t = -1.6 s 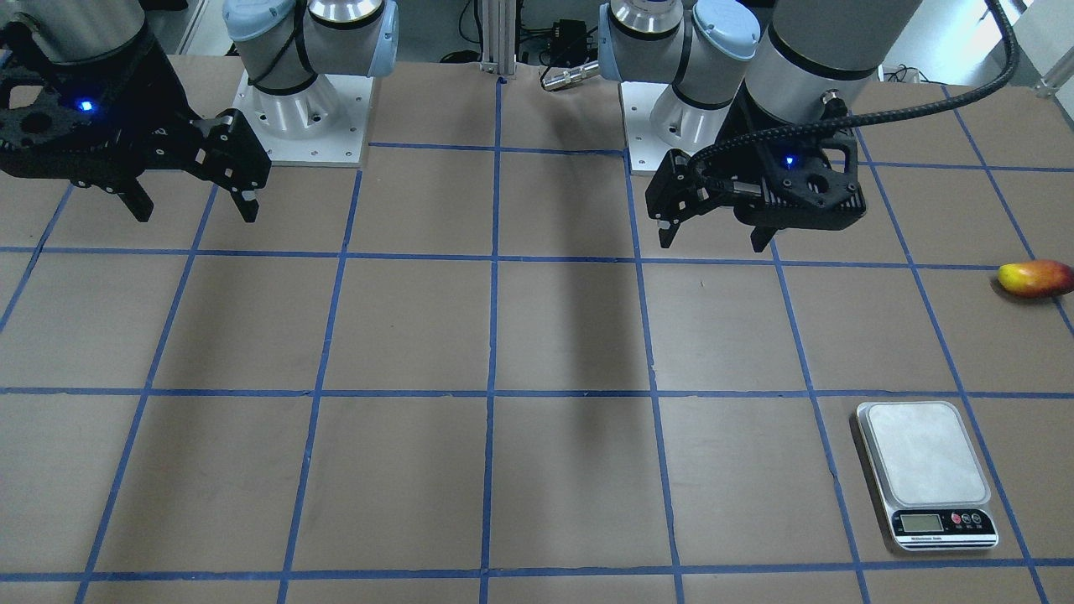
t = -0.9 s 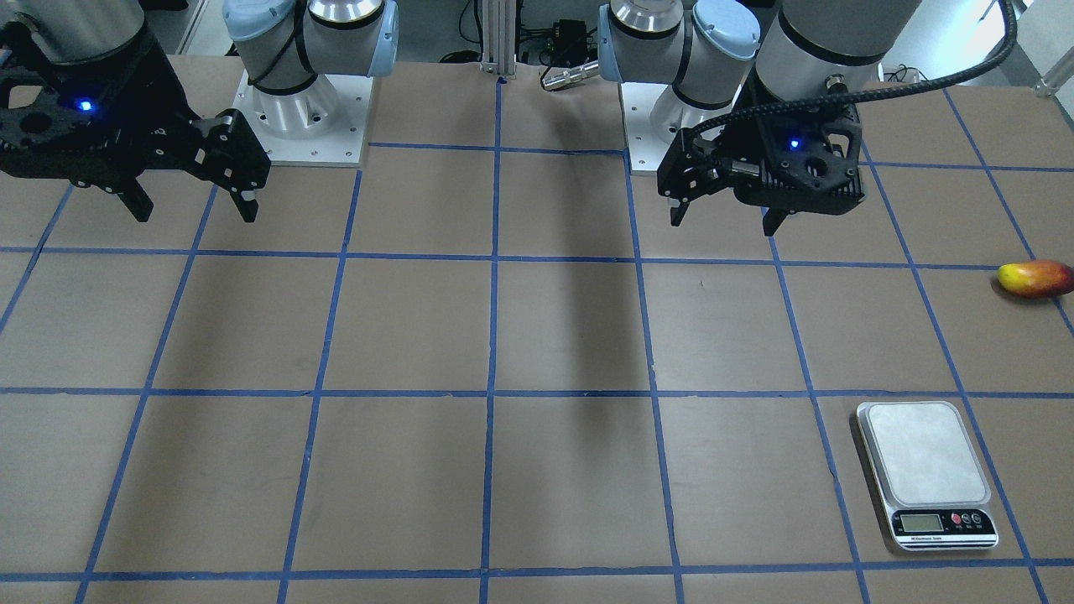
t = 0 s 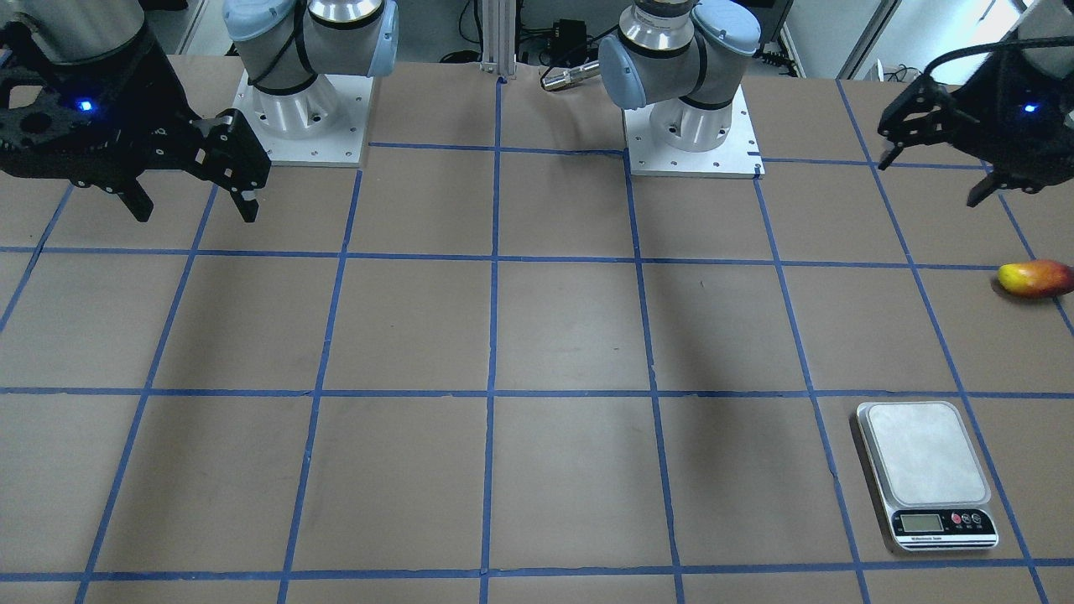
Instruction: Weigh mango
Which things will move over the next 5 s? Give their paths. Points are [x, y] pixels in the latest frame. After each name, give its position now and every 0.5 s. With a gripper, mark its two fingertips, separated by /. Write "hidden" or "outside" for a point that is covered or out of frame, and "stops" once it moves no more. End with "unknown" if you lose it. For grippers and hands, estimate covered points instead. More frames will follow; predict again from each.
red-yellow mango: [1037, 279] [1037, 279] [1037, 279] [1037, 279] [1037, 279] [1037, 279] [1037, 279] [1038, 278] [1047, 277] [1047, 311] [1042, 366]
robot's left gripper: [964, 199]/[884, 165] outside/[1014, 154] outside/[1070, 184] outside/[1070, 214] outside/[1065, 233] [1072, 288]/[1046, 244] [1059, 296]/[1035, 253] [1050, 303]/[1027, 262] [1051, 299]/[1033, 268] outside/[1063, 281] outside

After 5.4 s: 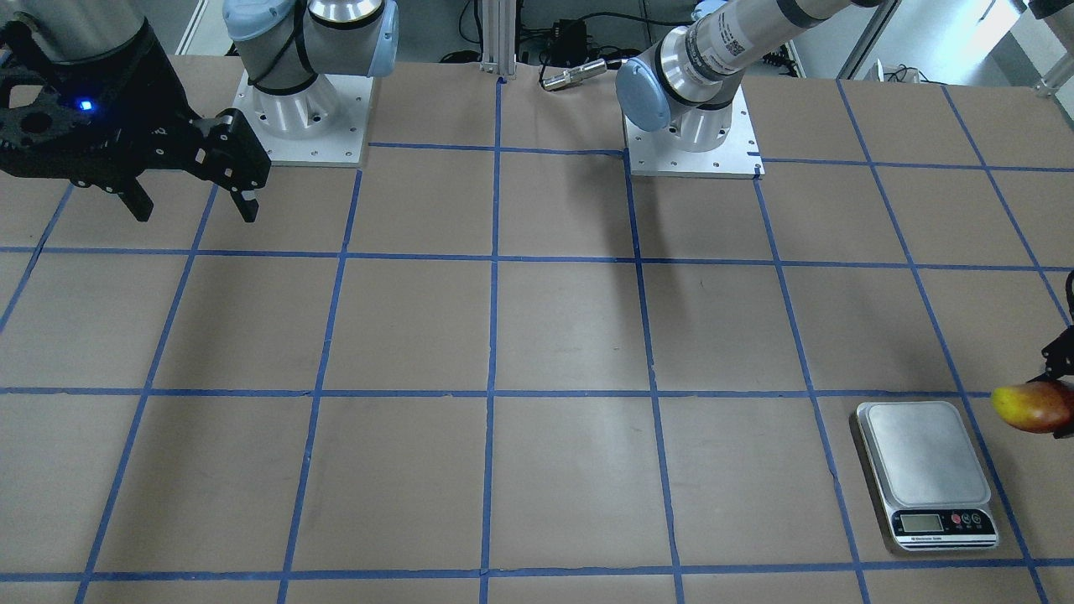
red-yellow mango: [1039, 406] [992, 428] [946, 449] stops
robot's left gripper: [1062, 430]/[1037, 385] [986, 470]/[964, 423] [955, 475]/[936, 429] [949, 475]/[930, 430] [977, 470]/[946, 407] [1012, 378]/[966, 314] [1010, 256]/[947, 200] [964, 201]/[892, 164] [860, 205]/[782, 185] [764, 221]/[685, 212] [747, 238]/[666, 231]

